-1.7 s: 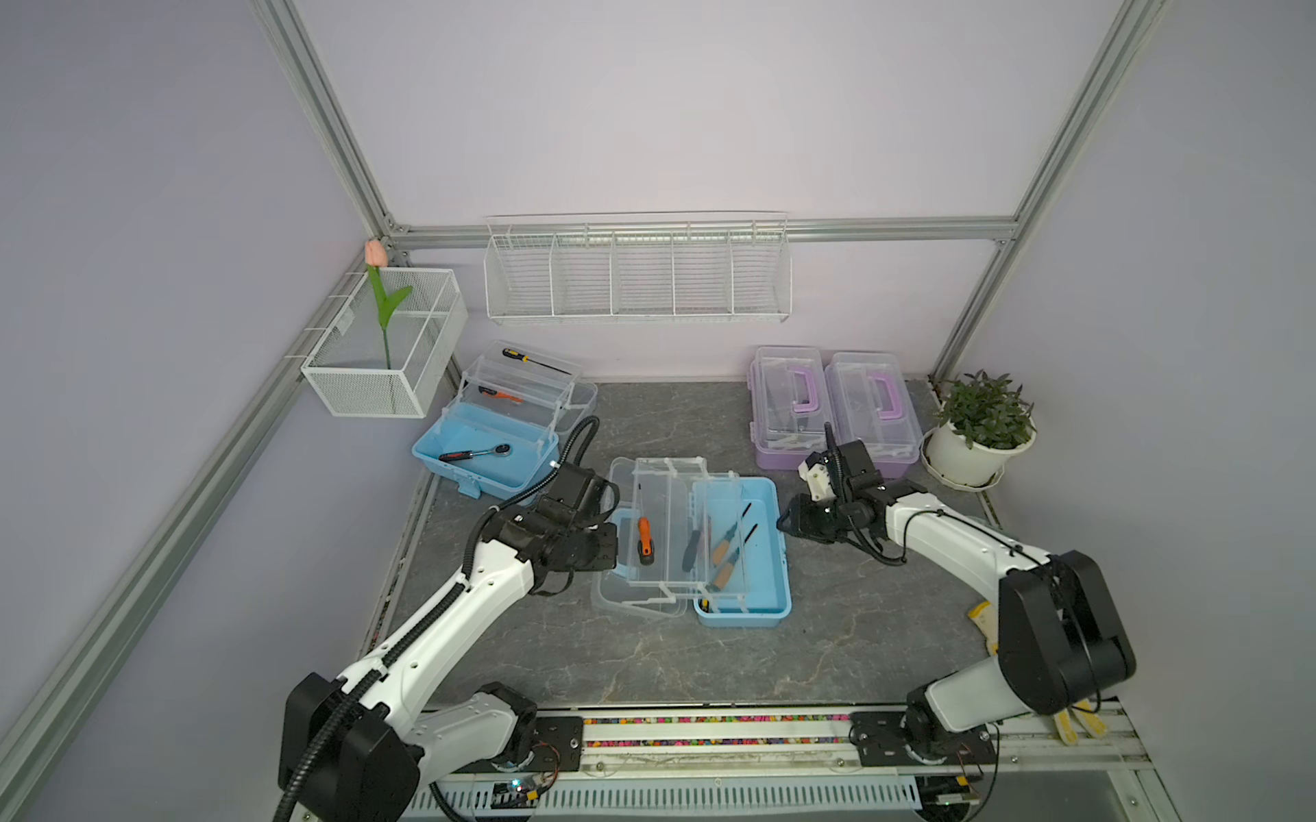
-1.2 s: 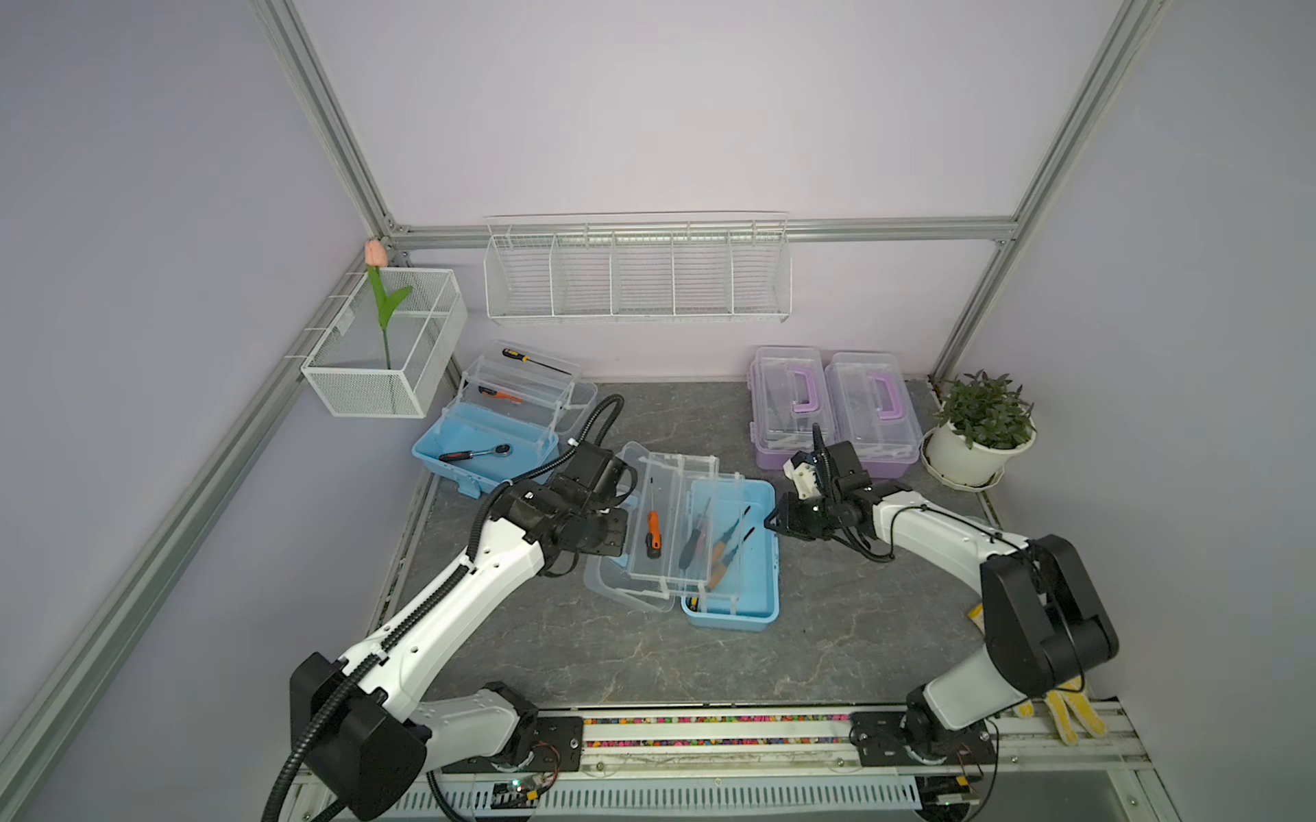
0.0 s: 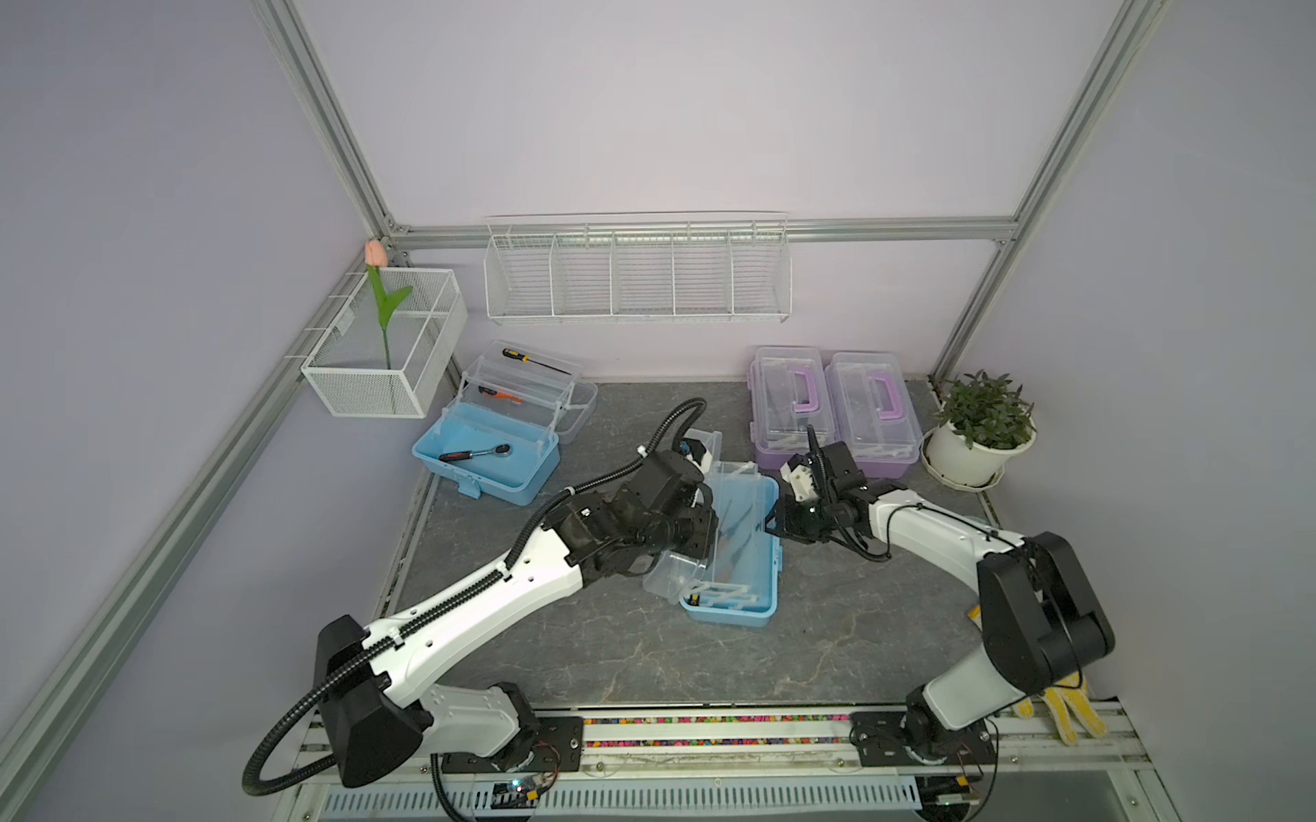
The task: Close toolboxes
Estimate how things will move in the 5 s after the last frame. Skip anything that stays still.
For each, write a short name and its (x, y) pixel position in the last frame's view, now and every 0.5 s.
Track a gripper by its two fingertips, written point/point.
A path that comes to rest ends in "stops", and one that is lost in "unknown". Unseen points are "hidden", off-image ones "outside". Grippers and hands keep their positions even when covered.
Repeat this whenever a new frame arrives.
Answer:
blue toolbox with clear lid: (724, 538) (727, 541) (731, 544) (734, 547) (734, 547) (727, 545) (707, 535) (700, 533) stops
robot's left gripper: (702, 519)/(715, 523) (716, 524)/(733, 528) (746, 533)/(763, 539) (727, 525)/(760, 536) (699, 519)/(752, 533) (691, 518)/(733, 526) (663, 516)/(702, 515) stops
robot's right gripper: (761, 527)/(772, 530) (768, 525)/(786, 530) (786, 521)/(805, 526) (796, 524)/(827, 532) (807, 533)/(836, 545) (800, 536)/(827, 548) (765, 550)/(784, 562) (746, 531)/(756, 548) (746, 524)/(750, 541) stops

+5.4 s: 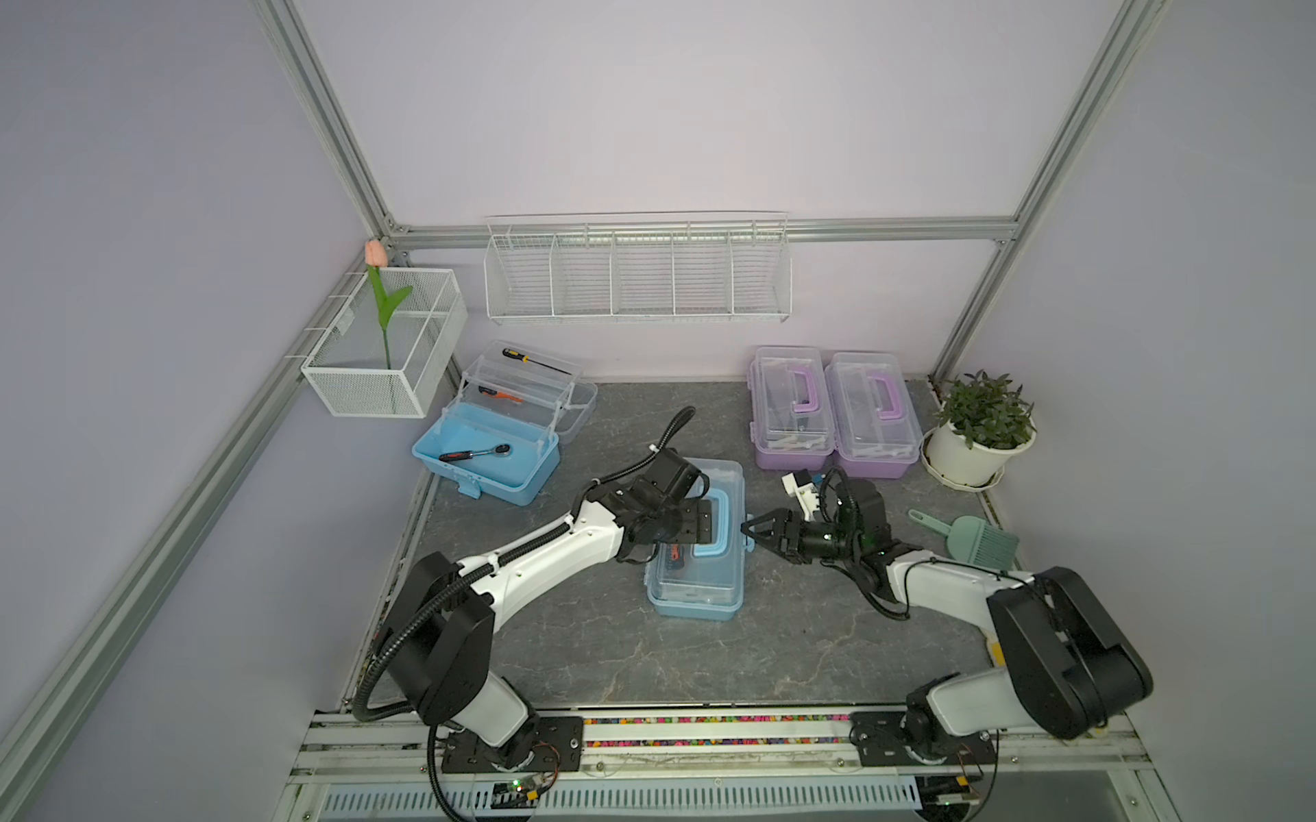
blue toolbox with clear lid: (697, 538) (697, 538) (697, 538) (697, 538) (697, 538) (697, 538) (697, 538) (704, 540) (705, 540) (692, 517) (699, 460)
robot's left gripper: (661, 525)/(709, 525) (661, 525)/(710, 525) (662, 525)/(710, 525) (662, 526)/(713, 526) (662, 526)/(713, 526) (662, 526)/(713, 526) (662, 526)/(713, 527) (669, 529)/(713, 529) (669, 528)/(712, 529) (656, 510)/(696, 510) (665, 430)/(701, 429)
robot's right gripper: (741, 528)/(753, 538) (743, 530)/(754, 539) (745, 530)/(753, 537) (743, 531)/(752, 536) (744, 533)/(753, 537) (741, 540)/(749, 544) (773, 536)/(783, 539) (752, 551)/(761, 553) (753, 540)/(765, 542) (787, 516)/(807, 517) (796, 527)/(816, 528)

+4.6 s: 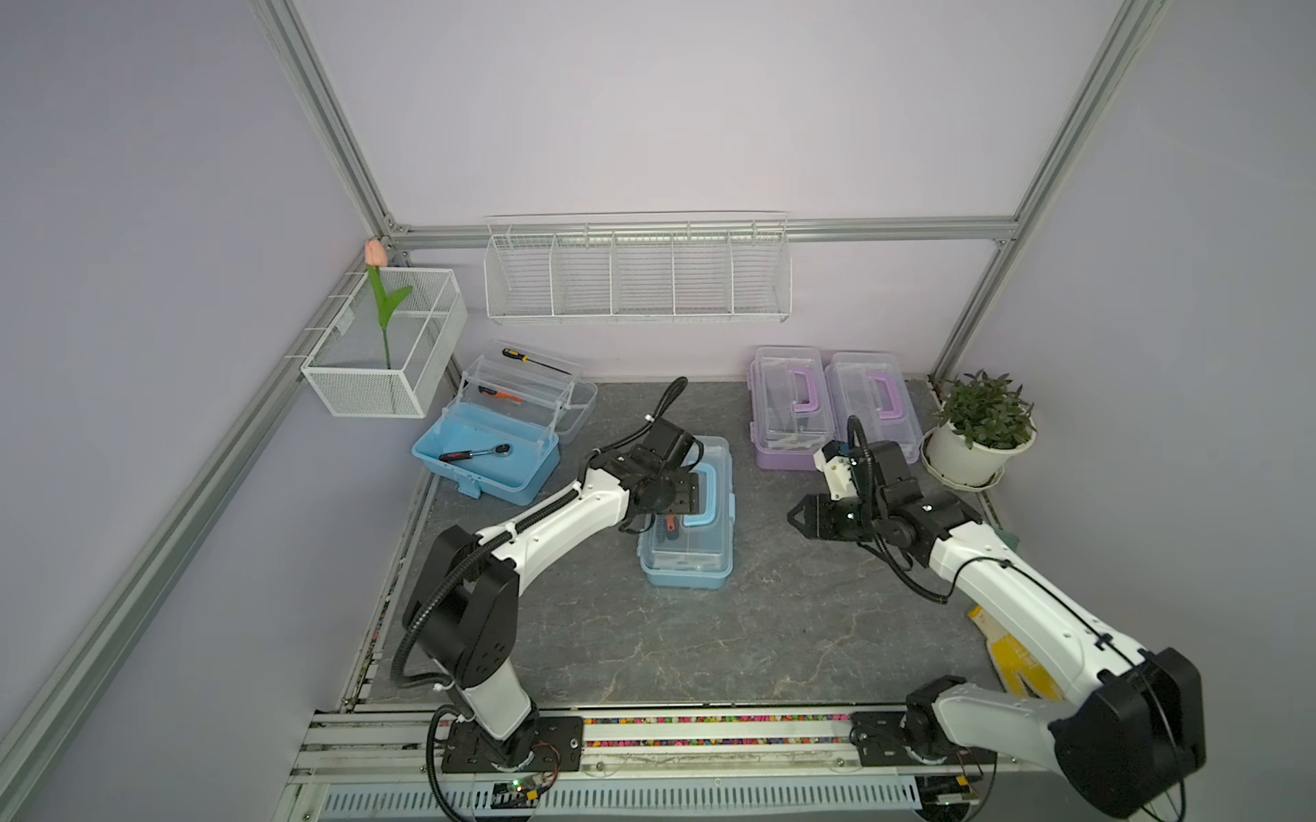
blue toolbox with clear lid: (689, 512) (702, 447) (709, 412) stops
blue toolbox with clear lid: (502, 425) (502, 425) (502, 425) (502, 425) (502, 425) (502, 425) (503, 427) (538, 464) (616, 506) (651, 521) (668, 528)
robot's left gripper: (652, 498)/(692, 497) (671, 419)/(706, 417) (685, 393)/(719, 391) (673, 388)/(720, 393) (550, 466)/(599, 463) (517, 483)/(559, 476) (530, 476)/(566, 472) (591, 504)/(623, 502) (696, 542)/(728, 544) (763, 507)/(797, 509) (751, 488)/(799, 497)
robot's right gripper: (789, 518)/(809, 519) (798, 528)/(818, 529) (807, 534)/(828, 535) (807, 538)/(829, 539) (797, 542)/(830, 544) (796, 549)/(828, 551) (796, 551)/(828, 553) (796, 552)/(828, 554) (799, 557)/(831, 559) (808, 562)/(840, 566) (779, 572)/(808, 574)

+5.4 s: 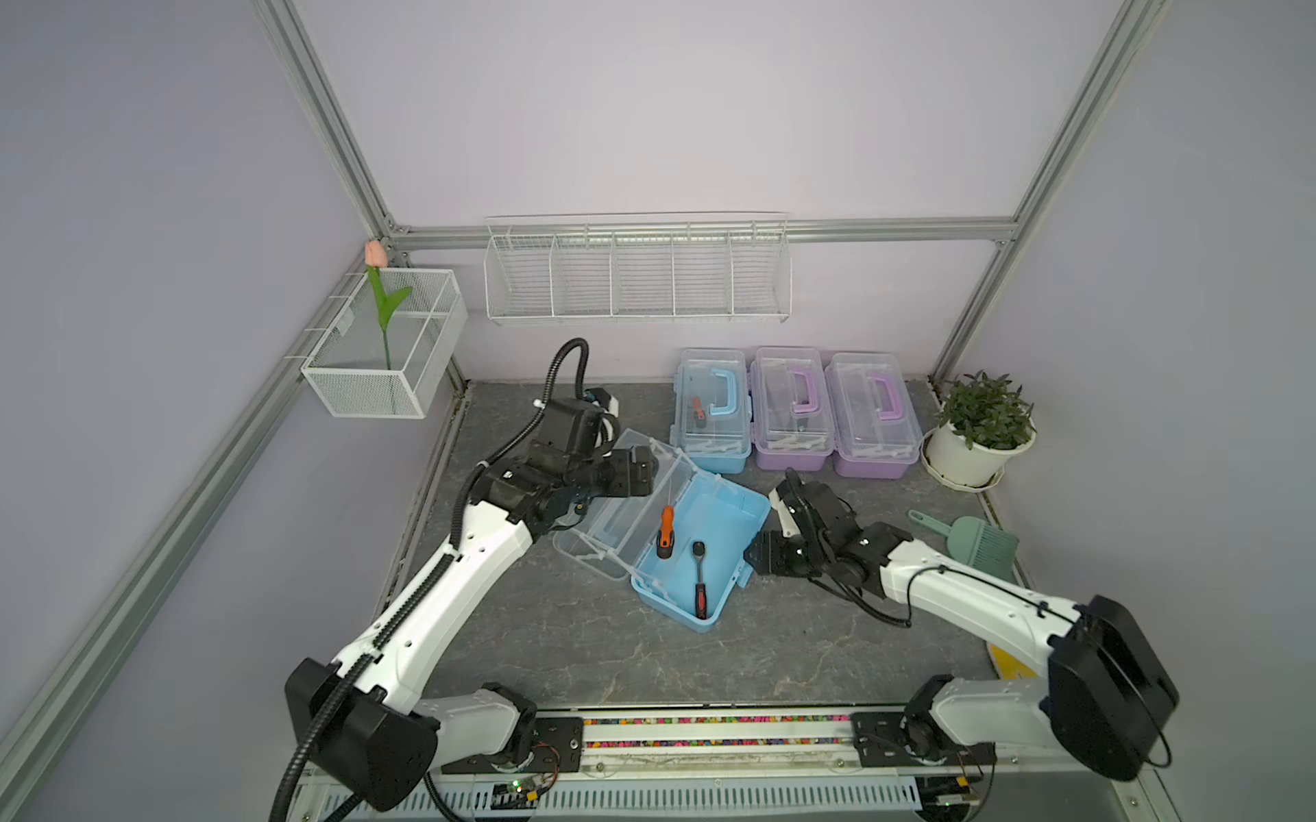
blue toolbox with clear lid: (664, 528) (662, 528) (684, 542) (709, 559) (713, 559) (710, 559) (695, 558) (673, 547) (672, 539) (689, 532) (689, 543)
robot's left gripper: (608, 465)/(659, 465) (555, 494)/(604, 484) (552, 501)/(601, 489) (556, 542)/(595, 527) (591, 597)/(621, 583) (609, 586)/(619, 581) (598, 562)/(601, 561) (587, 527)/(590, 526) (608, 514)/(611, 514) (676, 498)/(691, 499) (703, 517)/(724, 520)
robot's right gripper: (745, 555)/(770, 557) (732, 554)/(752, 554) (757, 543)/(766, 543) (788, 534)/(794, 534) (791, 537)/(797, 537) (791, 539)/(796, 539) (781, 547)/(786, 547) (756, 546)/(761, 547) (746, 538)/(751, 538) (734, 537)/(745, 538) (752, 533)/(765, 535)

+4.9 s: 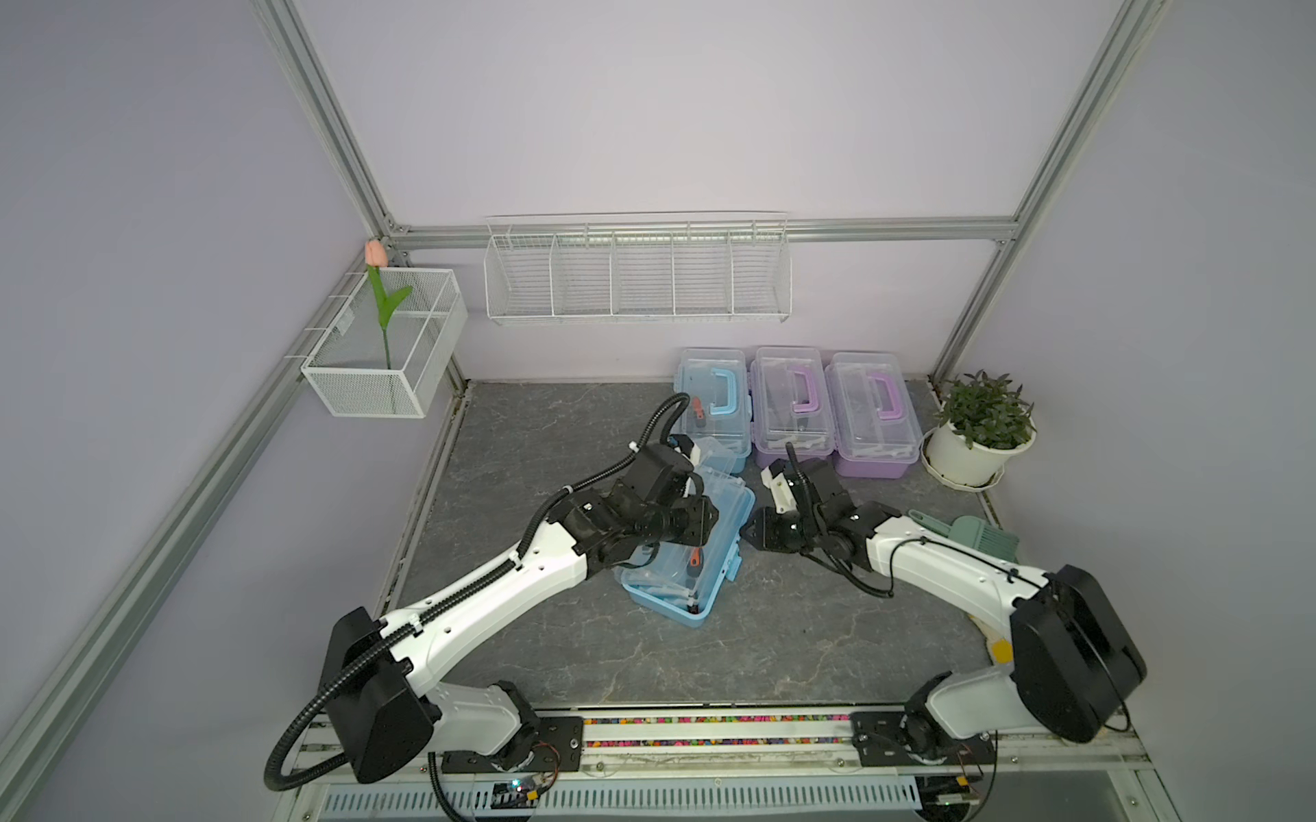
blue toolbox with clear lid: (689, 543) (689, 543) (689, 541) (687, 538) (682, 532) (677, 526) (674, 522) (672, 522) (675, 524) stops
robot's left gripper: (695, 512)/(716, 515) (726, 542)/(746, 546) (678, 506)/(727, 519) (648, 516)/(700, 528) (644, 512)/(684, 514) (634, 511)/(670, 506) (635, 510)/(670, 505) (634, 510)/(669, 505) (638, 511)/(674, 505) (647, 513)/(688, 509) (648, 518)/(695, 514)
robot's right gripper: (740, 532)/(752, 534) (769, 536)/(782, 539) (778, 541)/(798, 545) (778, 551)/(800, 555) (773, 552)/(797, 556) (742, 551)/(763, 560) (717, 529)/(735, 541) (714, 527)/(728, 540) (721, 530)/(739, 542) stops

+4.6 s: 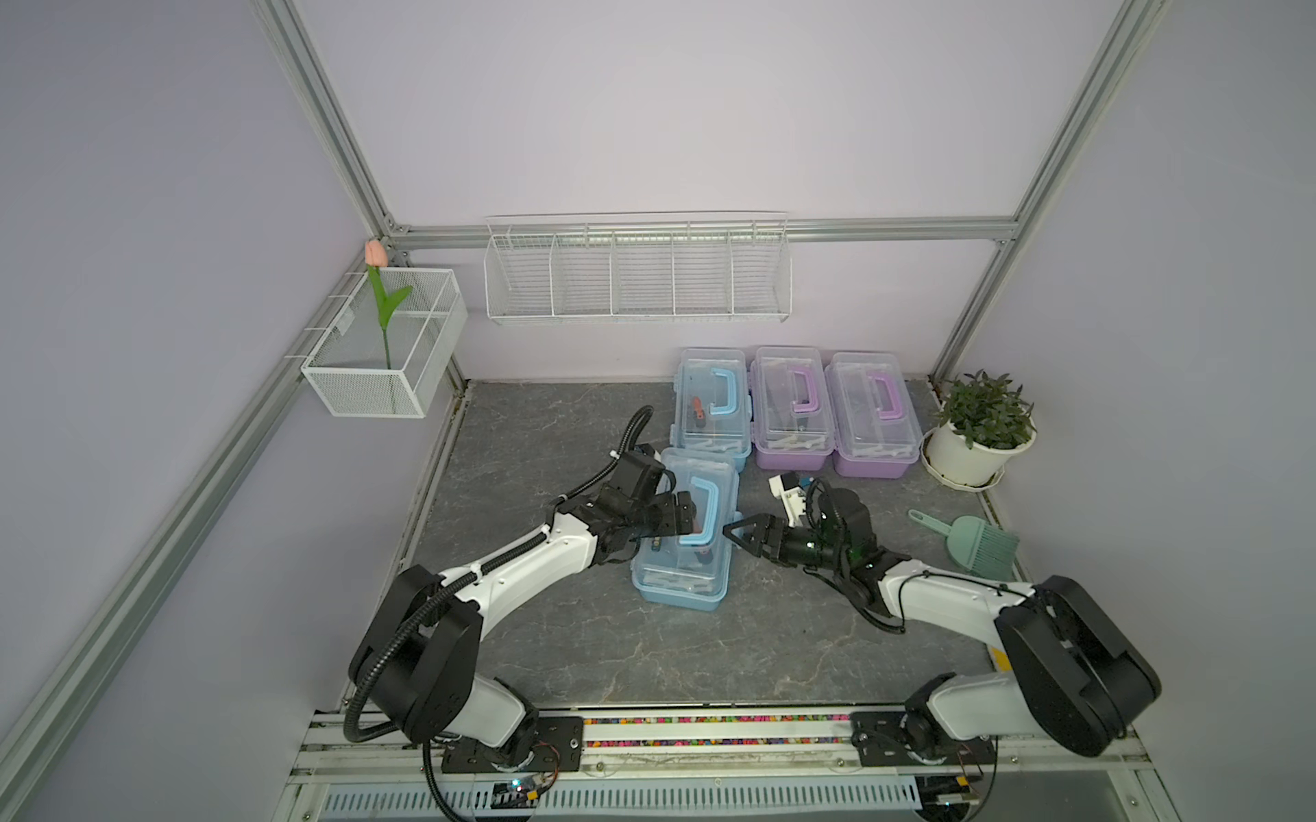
robot's right gripper: (723, 530)/(742, 538) (723, 528)/(742, 537) (725, 525)/(740, 532) (725, 519)/(734, 524) (757, 522)/(773, 531) (743, 534)/(763, 541) (735, 535)/(753, 540) (742, 540)/(750, 541) (753, 539)/(758, 541) (742, 532)/(753, 534) (729, 529)/(742, 533)

